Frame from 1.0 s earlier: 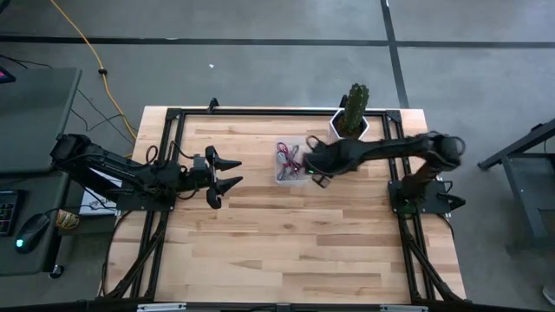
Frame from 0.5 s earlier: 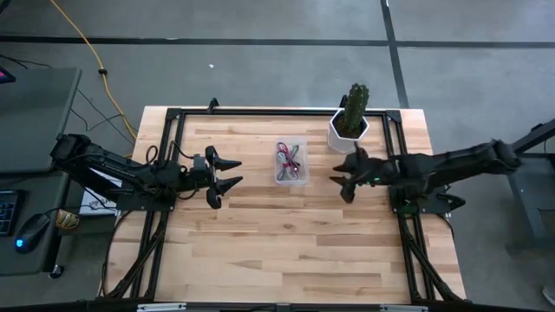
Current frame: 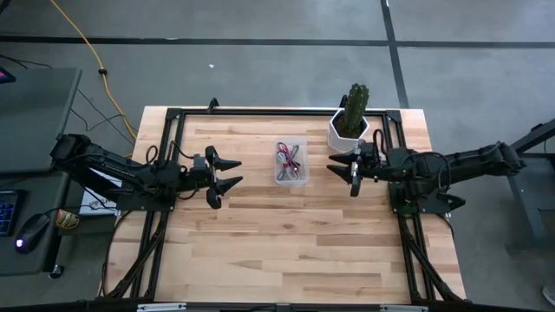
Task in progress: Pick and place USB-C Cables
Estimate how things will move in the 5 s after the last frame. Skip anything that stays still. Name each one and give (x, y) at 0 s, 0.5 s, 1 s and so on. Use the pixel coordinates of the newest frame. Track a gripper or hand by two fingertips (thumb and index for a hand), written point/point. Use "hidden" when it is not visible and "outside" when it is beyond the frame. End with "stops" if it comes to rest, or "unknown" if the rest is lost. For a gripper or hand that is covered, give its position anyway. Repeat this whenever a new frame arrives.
robot's left gripper: (242, 164)/(243, 177) (242, 164)/(243, 177) (242, 164)/(243, 177) (242, 164)/(243, 177) (242, 164)/(243, 177) (239, 168)/(240, 176) (229, 178)/(229, 178) (227, 177)/(227, 177) (221, 178)/(221, 178) stops
robot's right gripper: (327, 166)/(329, 158) (333, 174)/(333, 167) (335, 173)/(335, 172) (343, 176)/(343, 176) (344, 184)/(344, 184) stops

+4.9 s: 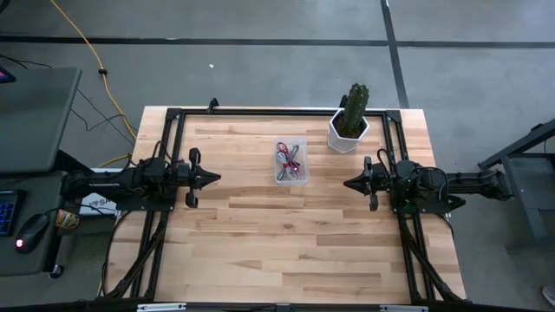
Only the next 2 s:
human hand: outside outside outside (1, 244)/(14, 234) (11, 235)/(27, 221)

